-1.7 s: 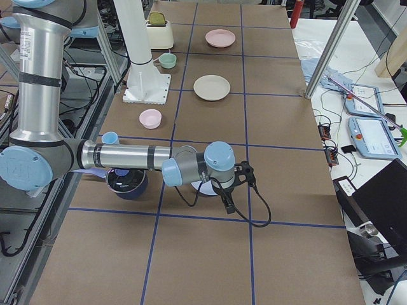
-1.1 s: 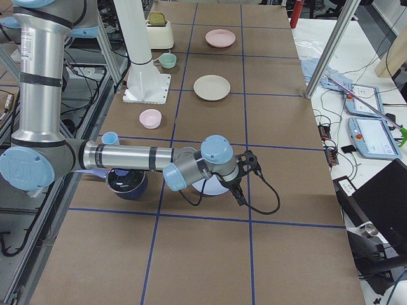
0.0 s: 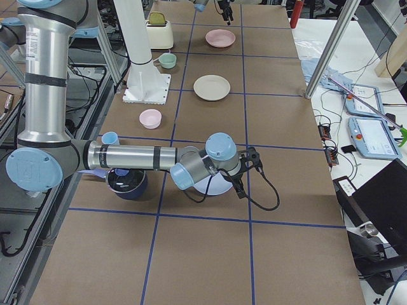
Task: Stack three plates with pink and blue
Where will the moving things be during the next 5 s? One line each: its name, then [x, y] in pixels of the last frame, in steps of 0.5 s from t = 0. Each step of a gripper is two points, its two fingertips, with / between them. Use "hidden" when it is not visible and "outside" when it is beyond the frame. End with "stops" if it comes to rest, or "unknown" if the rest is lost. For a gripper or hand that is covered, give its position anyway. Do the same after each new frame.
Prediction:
pink plate: [220, 38] [219, 39] [219, 39] [218, 40] [221, 40] [221, 52] [216, 70] [213, 82] [212, 87] stops
robot's left gripper: [232, 23]/[229, 27] [226, 31]/[224, 34] [223, 35]/[223, 35] [223, 35]/[223, 35] [224, 34]/[224, 34] [225, 43]/[224, 43] [215, 65]/[215, 65] [213, 73]/[213, 73] [219, 62]/[217, 66] [230, 36]/[223, 41] [232, 29]/[226, 34]
robot's right gripper: [234, 174]/[242, 193] [233, 174]/[241, 194] [233, 175]/[241, 195] [233, 175]/[240, 195] [232, 175]/[240, 195] [232, 175]/[240, 195] [232, 175]/[240, 195] [232, 175]/[240, 195] [232, 171]/[238, 191] [223, 170]/[226, 188] [211, 179]/[212, 195]

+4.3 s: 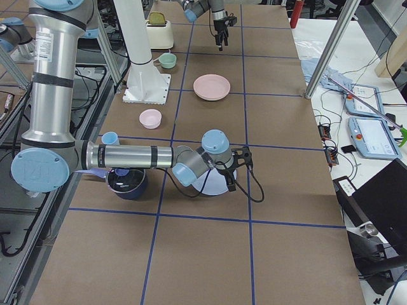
blue plate: [213, 174] [213, 174] [213, 174] [213, 174] [211, 169] [218, 151] [228, 124] [222, 100] [217, 78] [214, 83] [212, 86]
robot's left gripper: [225, 48]/[220, 53] [232, 30]/[225, 35] [232, 28]/[226, 34] [232, 28]/[226, 34] [232, 28]/[226, 34] [235, 24]/[228, 30] [237, 12]/[233, 18] [236, 4]/[232, 10] stops
robot's right gripper: [230, 169]/[233, 187] [215, 175]/[217, 192] [209, 184]/[209, 198] [206, 188]/[207, 203] [210, 191]/[210, 194] [217, 172]/[217, 173] [239, 134]/[239, 134] [233, 97]/[233, 98] [216, 89]/[216, 90] [213, 92]/[213, 93] [214, 88]/[214, 97]

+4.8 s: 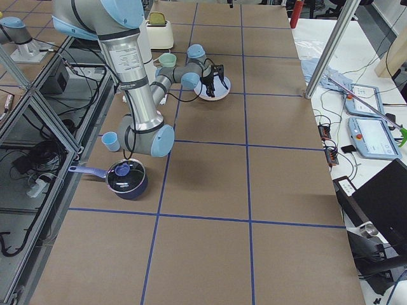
robot's left gripper: [235, 3]/[231, 10] [231, 5]/[228, 11] outside/[223, 5] outside stops
robot's right gripper: [213, 92]/[213, 97] [222, 85]/[223, 97] [244, 101]/[249, 113] [255, 144]/[264, 160] [230, 186]/[235, 206] [220, 189]/[224, 210] [216, 192]/[220, 213] stops

